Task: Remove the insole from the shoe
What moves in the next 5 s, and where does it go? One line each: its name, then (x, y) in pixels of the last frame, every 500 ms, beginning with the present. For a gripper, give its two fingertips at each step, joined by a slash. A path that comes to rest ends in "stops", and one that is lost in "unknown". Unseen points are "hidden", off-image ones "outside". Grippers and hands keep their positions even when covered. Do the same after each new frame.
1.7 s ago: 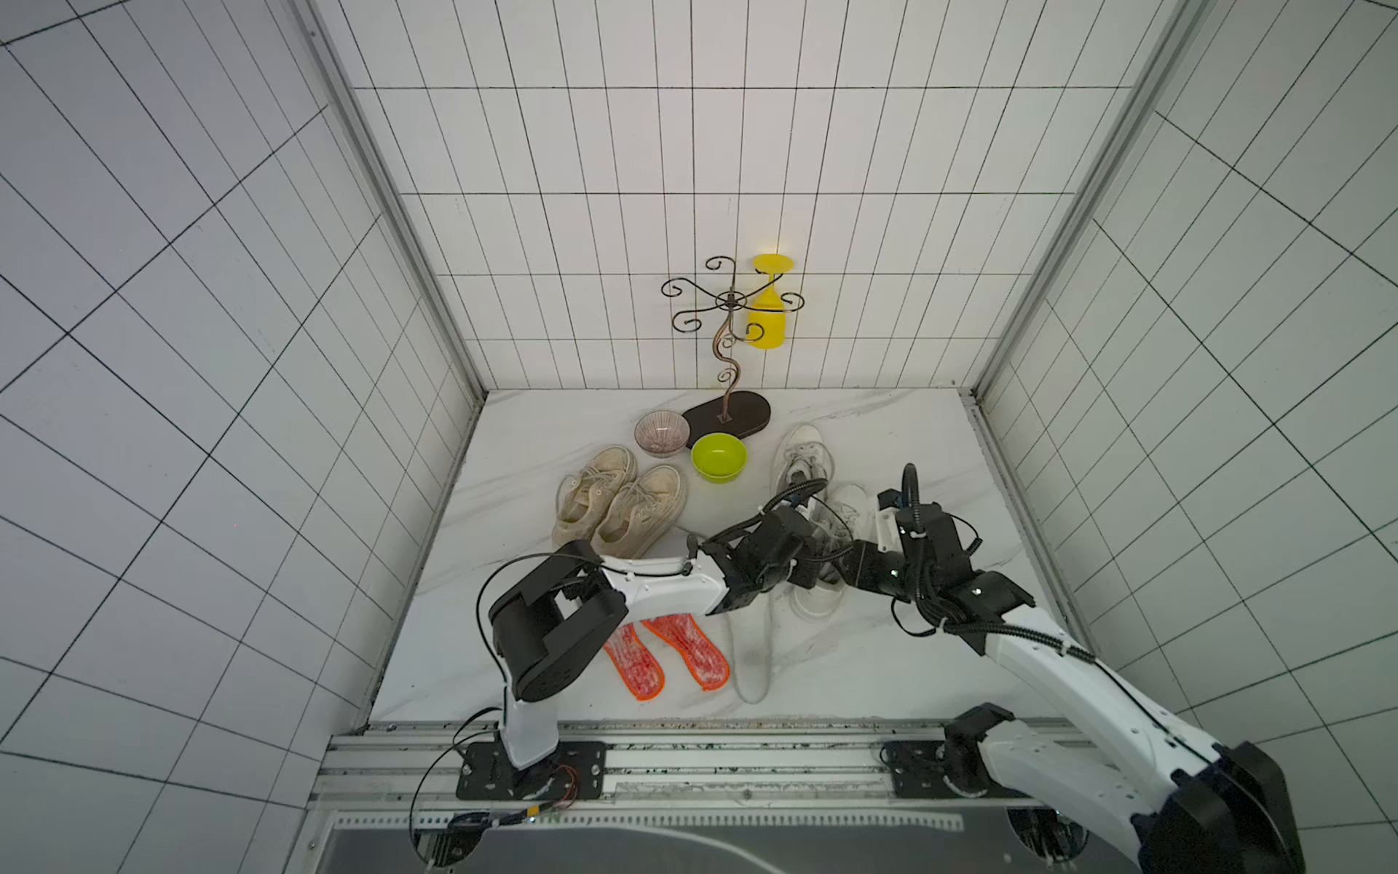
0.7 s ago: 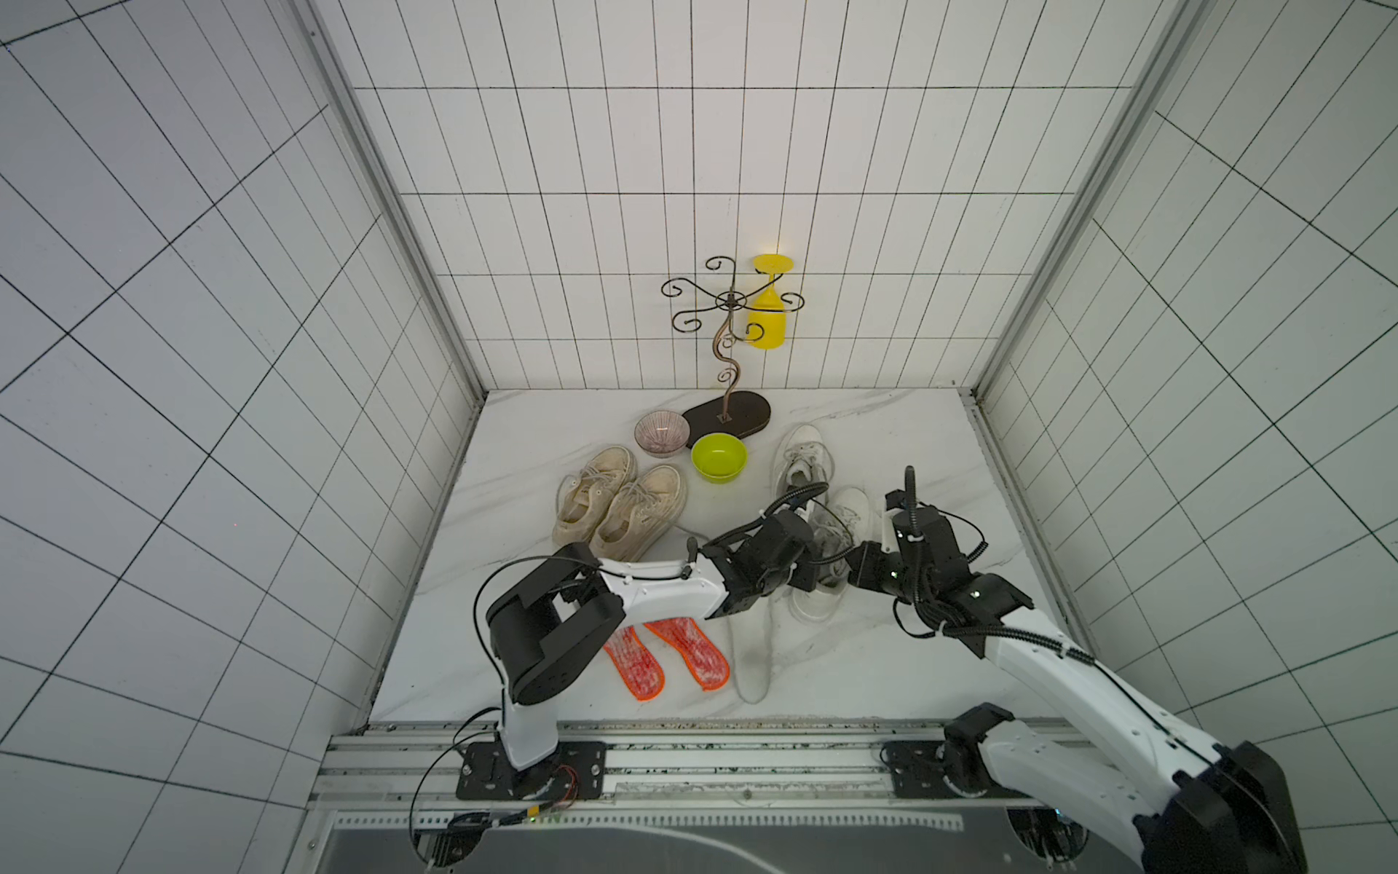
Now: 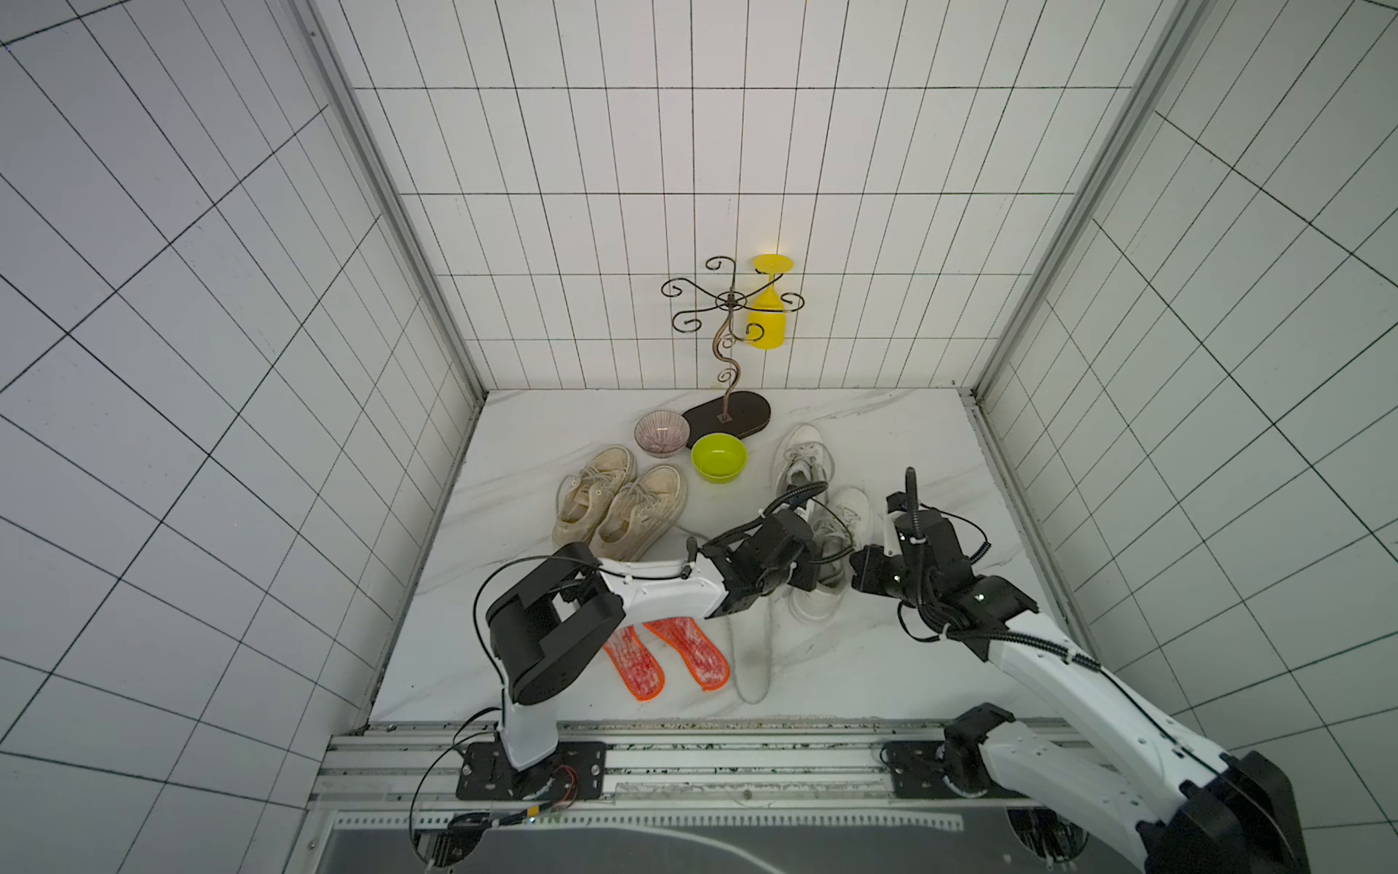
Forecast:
right gripper: (850, 559)/(852, 570) (865, 548)/(867, 558) (881, 536)/(881, 547) (872, 540)/(875, 552) (861, 542)/(864, 556) (863, 535)/(863, 548) (865, 542)/(865, 551) (889, 542)/(889, 551) (941, 520)/(944, 527) (952, 500)/(955, 507) (974, 500)/(976, 507)

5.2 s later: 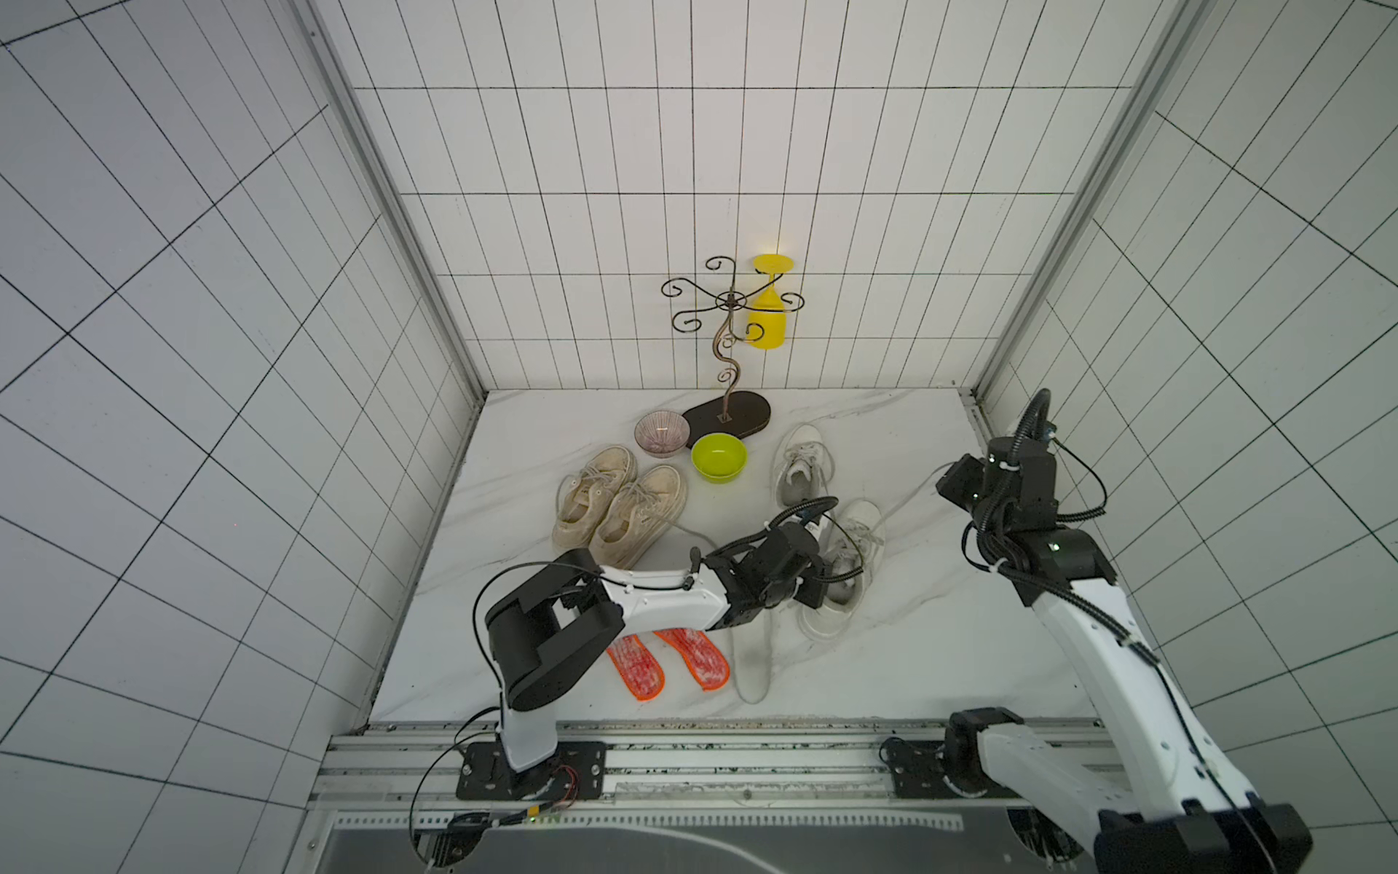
right gripper: (937, 481)/(939, 489) (909, 516)/(913, 527) (882, 550)/(886, 565) (881, 560)/(884, 573) (884, 565)/(887, 576) (890, 568)/(892, 576) (939, 530)/(941, 539) (944, 503)/(942, 519) (910, 506)/(907, 527) (889, 518)/(886, 539) (879, 528)/(875, 548)

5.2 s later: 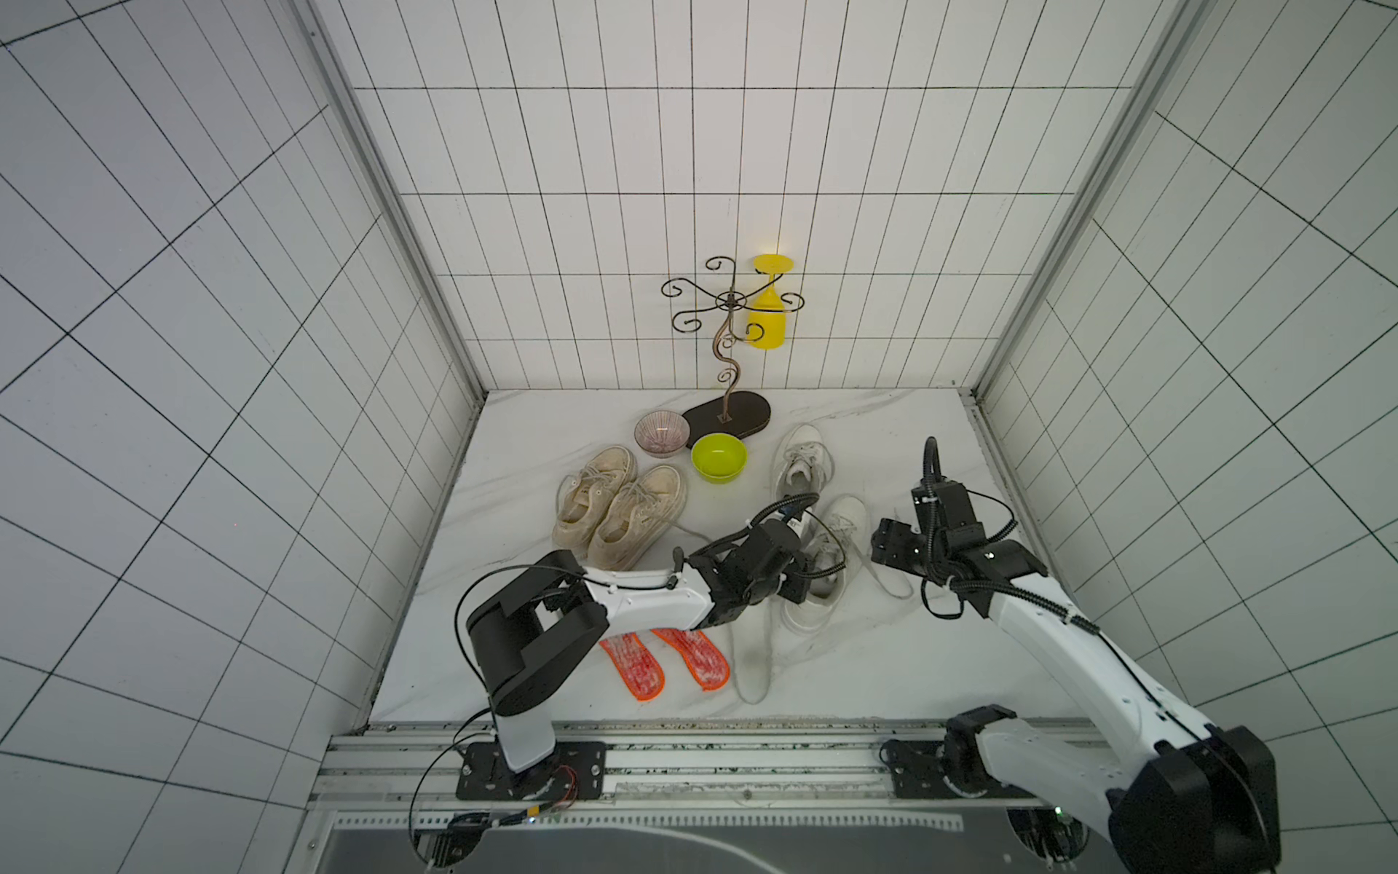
right gripper: (876, 531)/(872, 551) (854, 533)/(850, 553) (854, 535)/(850, 555) (854, 529)/(852, 549) (859, 530)/(857, 550) (859, 535)/(856, 555) (857, 547)/(853, 562) (867, 548)/(864, 559) (885, 540)/(885, 548) (863, 546)/(859, 562) (856, 564)/(854, 575)

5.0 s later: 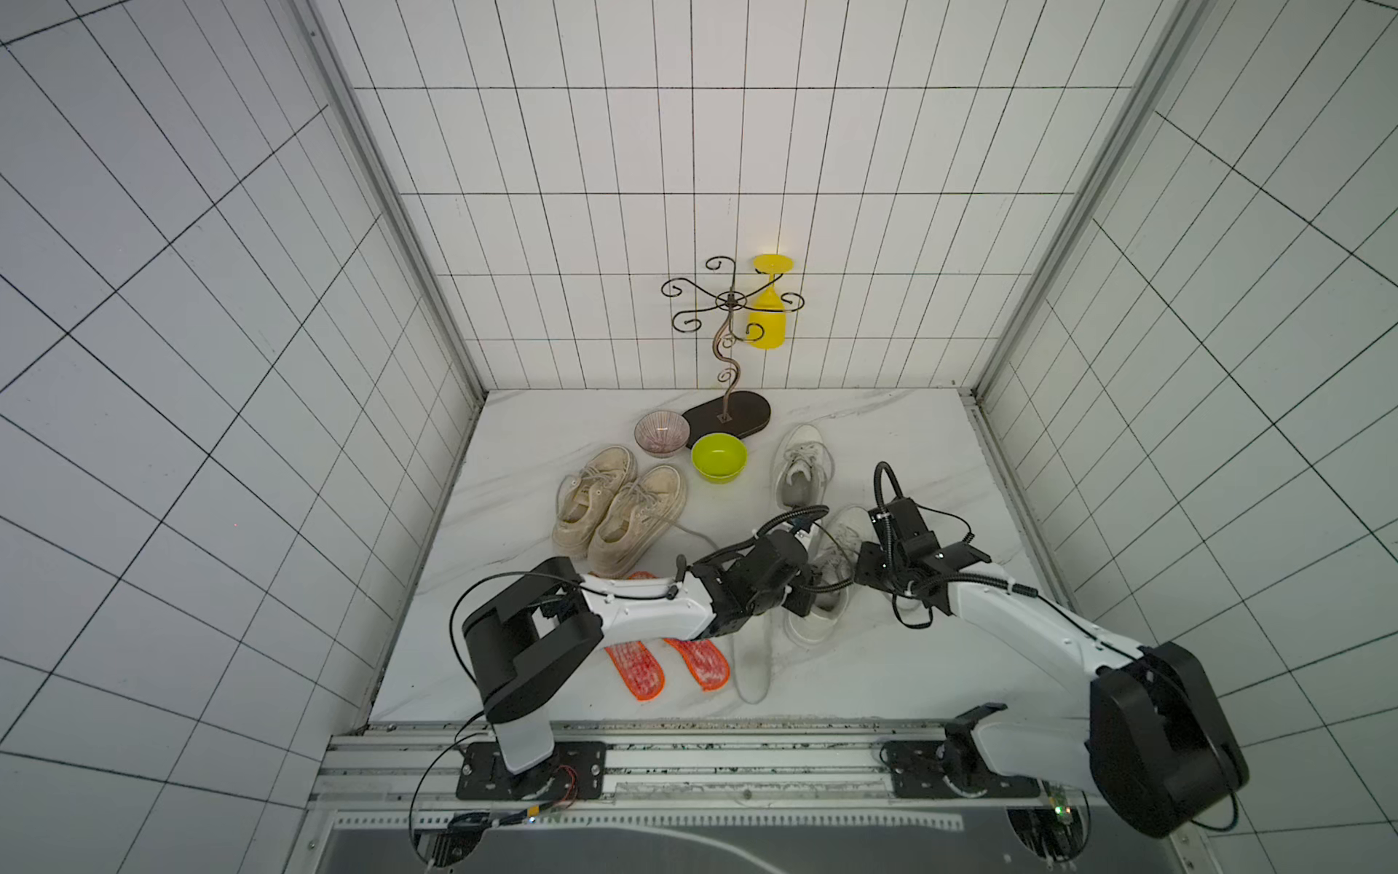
right gripper: (856, 564)/(854, 575) (887, 552)/(887, 560) (935, 528)/(937, 535) (972, 508)/(974, 517) (913, 509)/(915, 525) (877, 524)/(879, 543) (871, 545)/(874, 563) (865, 566)/(869, 583) (856, 566)/(859, 583) (856, 568)/(859, 586) (834, 579)/(838, 593)

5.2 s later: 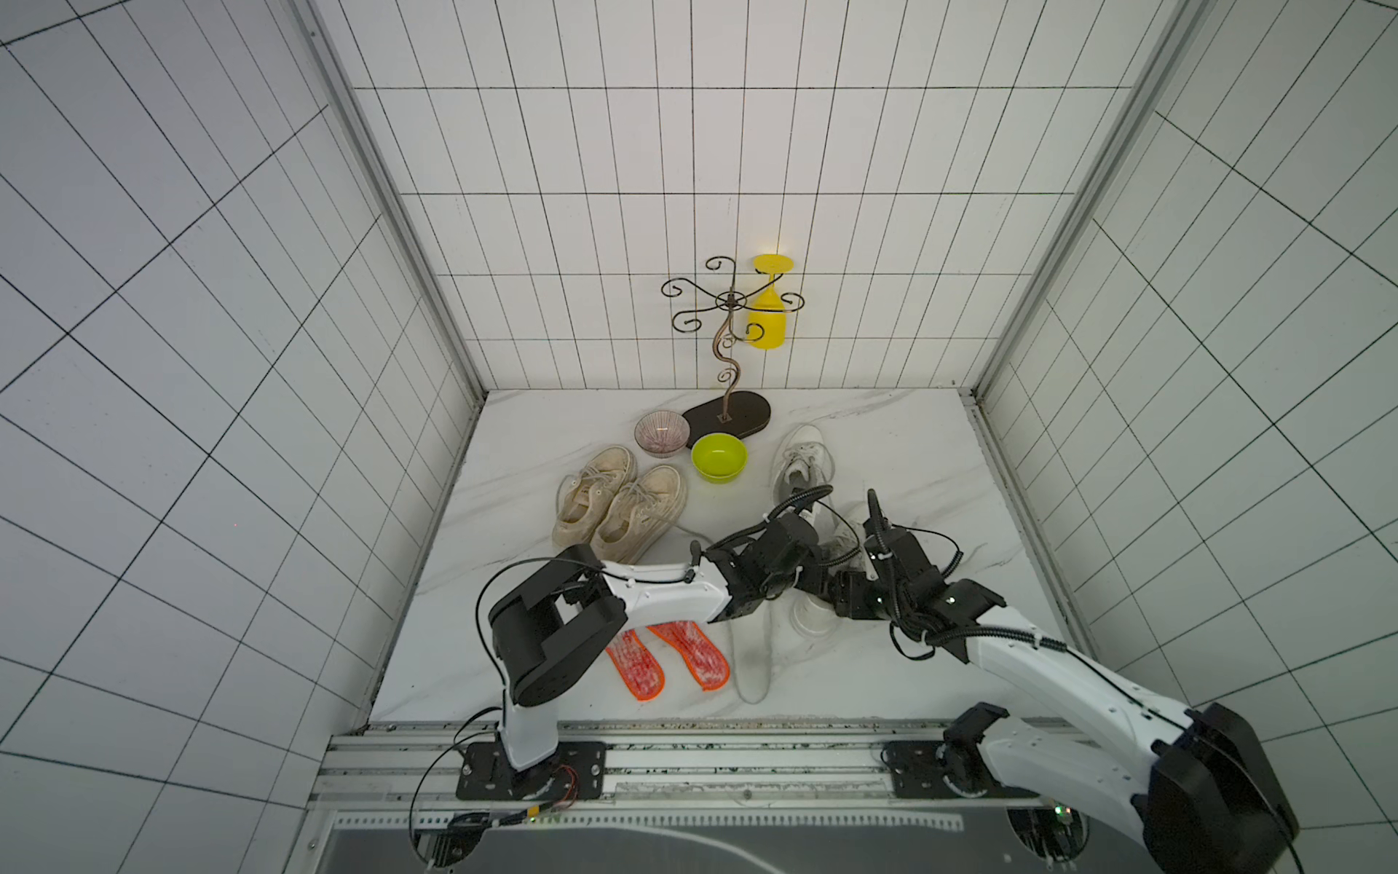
white lace-up sneaker: (828, 562) (834, 564) (848, 561) (850, 553) (849, 553) (843, 551) (834, 547) (829, 546) (841, 549) (852, 552) (859, 552)
right gripper: (824, 583)/(828, 597) (833, 580)/(837, 594) (843, 574)/(848, 587) (847, 566)/(852, 579) (845, 565)/(850, 578) (837, 566)/(841, 580) (827, 562)/(832, 574) (822, 559)/(826, 570) (834, 562)/(837, 572) (845, 563)/(847, 572) (850, 562)/(852, 570)

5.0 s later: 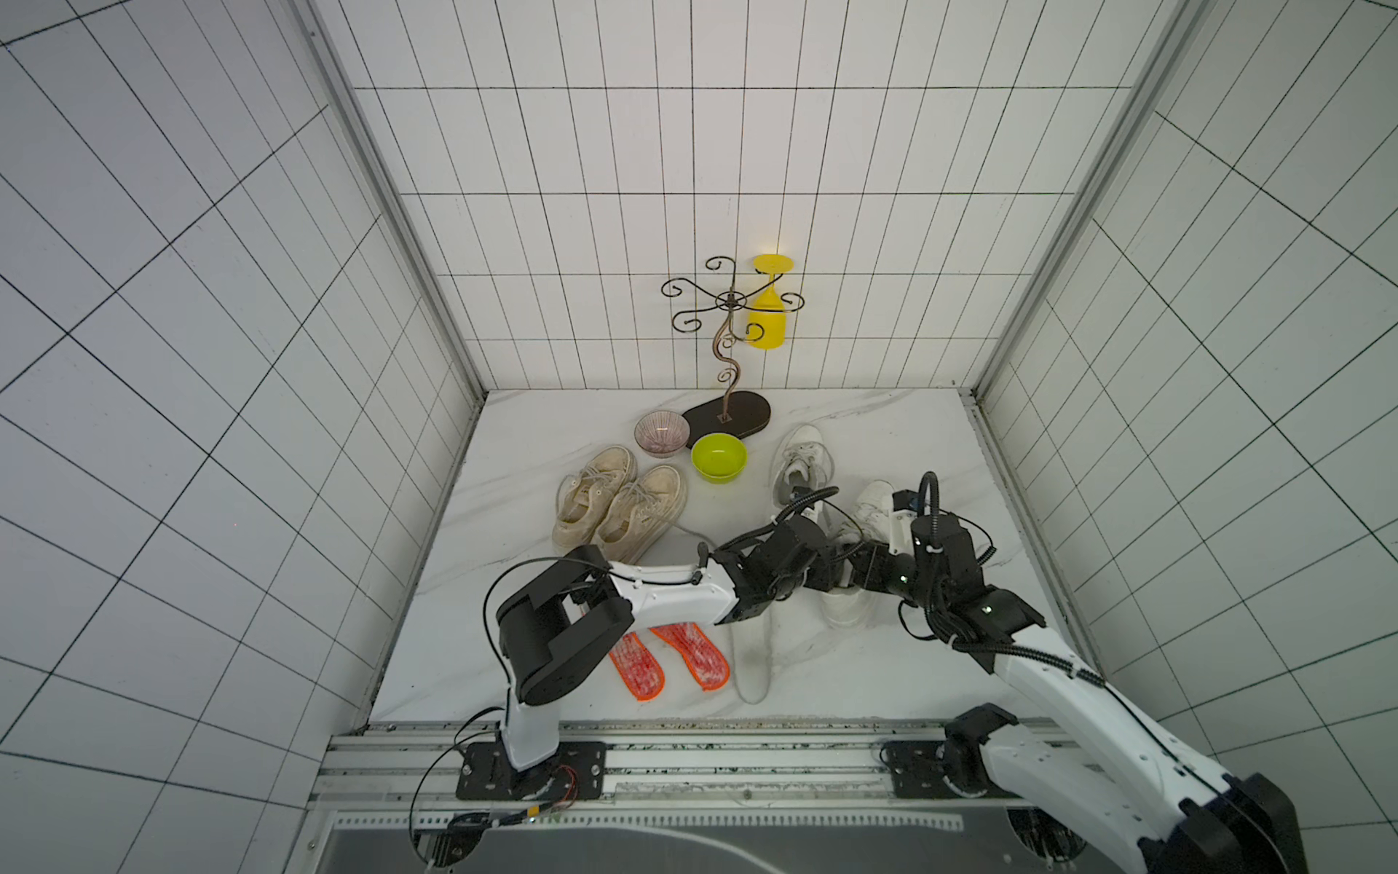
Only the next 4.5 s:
white lace-up sneaker: (859, 553) (849, 546) (849, 539) (852, 520) (855, 495) (858, 483) stops
white insole: hidden (847, 557) (867, 560) (895, 546) (923, 524) (907, 533) (860, 563) (840, 598) (827, 618) (819, 622)
left gripper: (843, 581)/(828, 590) (843, 574)/(828, 583) (853, 563)/(838, 572) (861, 539)/(845, 548) (867, 511)/(852, 520) (827, 487)/(812, 497) (756, 465)/(741, 476) (709, 490)/(692, 500) (690, 510)/(672, 519) (683, 515)/(664, 524)
right gripper: (850, 562)/(852, 570) (853, 560)/(856, 569) (886, 558)/(888, 567) (907, 555)/(909, 564) (919, 552)/(921, 561) (900, 565)/(902, 574) (859, 589)/(862, 598) (837, 617)/(839, 626) (819, 635)/(821, 644) (804, 628)/(810, 645)

